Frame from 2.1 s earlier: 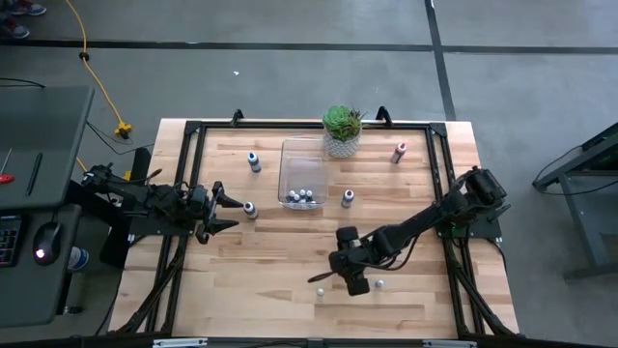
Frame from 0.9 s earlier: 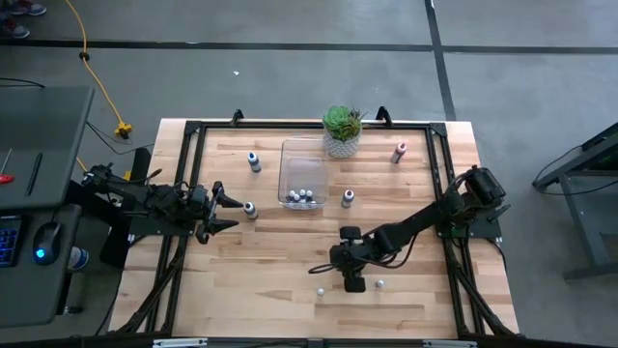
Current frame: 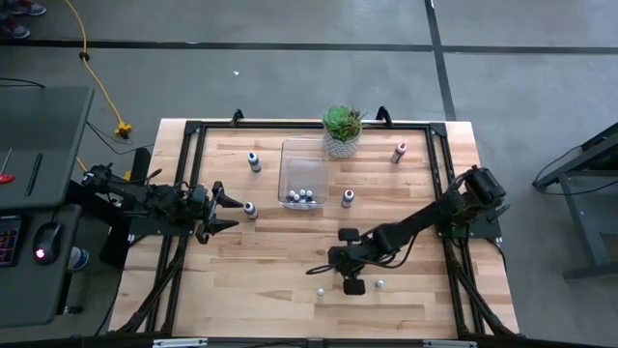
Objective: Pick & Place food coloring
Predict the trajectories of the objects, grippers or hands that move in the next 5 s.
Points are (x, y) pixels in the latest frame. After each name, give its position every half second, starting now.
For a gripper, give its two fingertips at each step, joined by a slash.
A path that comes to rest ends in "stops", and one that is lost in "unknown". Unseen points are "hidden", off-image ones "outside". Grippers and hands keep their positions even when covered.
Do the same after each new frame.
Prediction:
robot's right gripper: (337, 270)/(336, 266) (318, 250)/(318, 246) (308, 209)/(309, 206) (305, 187)/(307, 185) (313, 184)/(314, 181) (314, 185)/(316, 183) (315, 187)/(317, 185) (315, 190)/(317, 188) stops

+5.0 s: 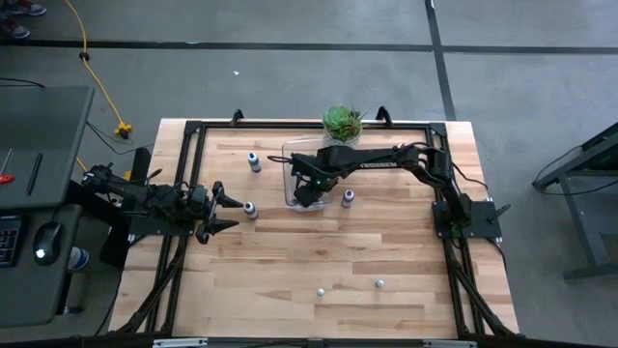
robot's right gripper: (315, 192)/(321, 188) (308, 184)/(314, 179) (303, 195)/(308, 186) (327, 248)/(329, 237) (339, 282)/(339, 270) (336, 308)/(333, 296) (323, 297)/(321, 286) stops

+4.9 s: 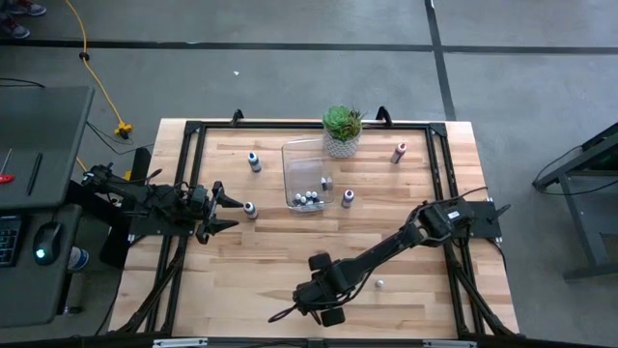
robot's right gripper: (321, 297)/(319, 287) (321, 295)/(320, 289) (311, 296)/(311, 293) (277, 265)/(277, 262) (272, 198)/(273, 194) (307, 157)/(309, 154) (307, 173)/(309, 171) (301, 181)/(303, 179) (300, 187)/(302, 185) stops

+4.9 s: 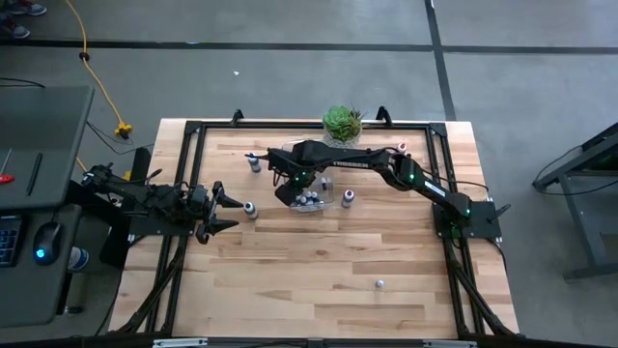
robot's right gripper: (297, 190)/(300, 187) (296, 182)/(301, 177) (296, 168)/(301, 162) (330, 187)/(334, 180) (369, 226)/(374, 219) (401, 251)/(407, 245) (385, 260)/(391, 255) (386, 272)/(391, 266) (381, 280)/(381, 265) (380, 290)/(379, 274) (381, 292)/(380, 279)

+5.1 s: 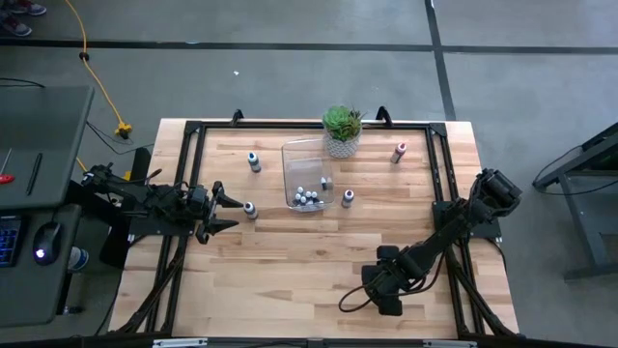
robot's right gripper: (380, 293)/(379, 279) (380, 290)/(380, 282) (382, 290)/(381, 286) (379, 289)/(379, 287) (376, 287)/(376, 285) (371, 279)/(371, 279) (369, 274)/(369, 274) (349, 262)/(349, 262) (314, 194)/(314, 194) (306, 189)/(306, 189) (305, 188)/(305, 188)

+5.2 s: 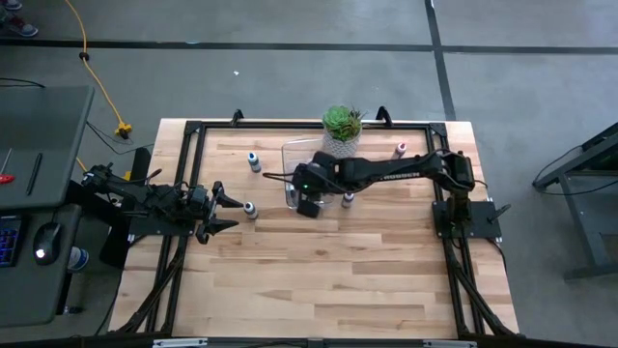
robot's right gripper: (303, 185)/(303, 185) (297, 181)/(297, 181) (281, 195)/(281, 195) (268, 209)/(268, 207) (254, 212)/(253, 198) (250, 214)/(250, 199) (248, 216)/(249, 201) (247, 215)/(247, 201) (247, 212)/(247, 204) (248, 208)/(248, 202) (250, 197)/(252, 191)

